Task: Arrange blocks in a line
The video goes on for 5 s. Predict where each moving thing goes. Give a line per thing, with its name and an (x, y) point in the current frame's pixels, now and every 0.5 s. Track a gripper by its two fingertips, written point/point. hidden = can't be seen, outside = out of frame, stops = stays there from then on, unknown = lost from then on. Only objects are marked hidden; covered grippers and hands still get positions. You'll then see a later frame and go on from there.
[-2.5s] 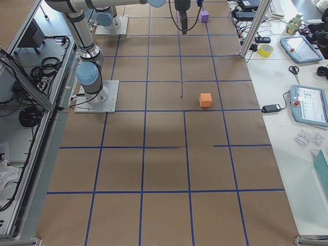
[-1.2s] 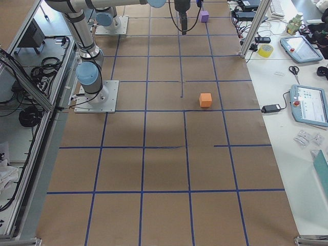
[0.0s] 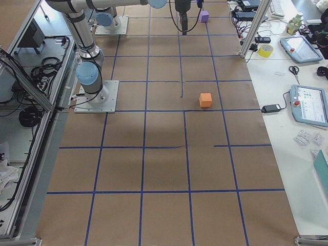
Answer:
orange block: (206, 100) (206, 100) (206, 100) (206, 100) (206, 100) (206, 100) (206, 100) (206, 100) (206, 99) (207, 94) (205, 80)
robot's right gripper: (183, 24)/(185, 35) (191, 29)/(191, 41) (205, 53)/(204, 65) (212, 81)/(214, 93) (211, 91)/(213, 102) (210, 93)/(213, 104) (208, 94)/(211, 105) (207, 96)/(209, 105) (207, 97)/(209, 104) (210, 92)/(212, 99) (210, 79)/(212, 85)

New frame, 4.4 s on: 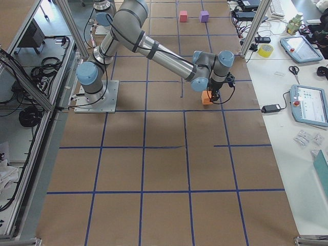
orange block: (208, 97) (205, 83) (203, 68) (201, 56) (200, 51) stops
robot's right gripper: (209, 94)/(211, 101) (210, 82)/(212, 88) (207, 66)/(209, 72) (202, 52)/(203, 58) (201, 47)/(202, 53) stops

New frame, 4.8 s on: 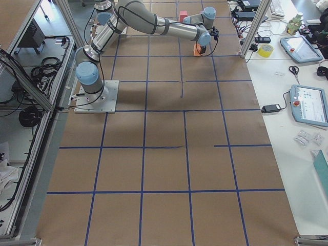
orange block: (198, 50) (198, 50) (198, 50) (198, 50) (198, 50) (198, 50) (198, 50) (198, 50) (199, 49) (199, 48) (201, 32)
robot's left gripper: outside outside outside outside (190, 14)/(191, 20) (195, 30)/(197, 37) (199, 40)/(201, 47) (199, 43)/(201, 51) (198, 45)/(199, 51) (198, 43)/(199, 47) (199, 25)/(201, 29)
robot's right gripper: (200, 47)/(201, 54) (201, 42)/(203, 51) (201, 28)/(202, 37) (190, 23)/(190, 33) (190, 30)/(190, 40) (191, 30)/(192, 41) (192, 26)/(191, 37) (186, 25)/(186, 35) stops

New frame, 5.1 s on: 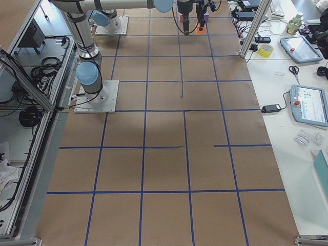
orange block: (201, 29) (199, 22) (197, 15) (196, 10) (195, 12) (195, 15) (195, 16) stops
robot's left gripper: (199, 22)/(201, 26) (198, 8)/(199, 11) (196, 5)/(196, 9) (195, 9)/(195, 12) (195, 12)/(195, 16) (194, 14)/(194, 17) stops

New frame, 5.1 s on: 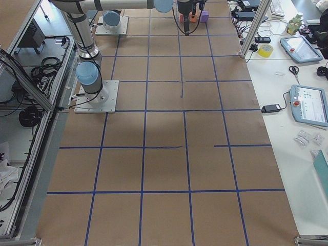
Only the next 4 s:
robot's left gripper: (192, 14)/(193, 18) (192, 14)/(193, 18) (192, 14)/(193, 18) (193, 12)/(194, 17) (191, 4)/(192, 10) outside outside outside outside

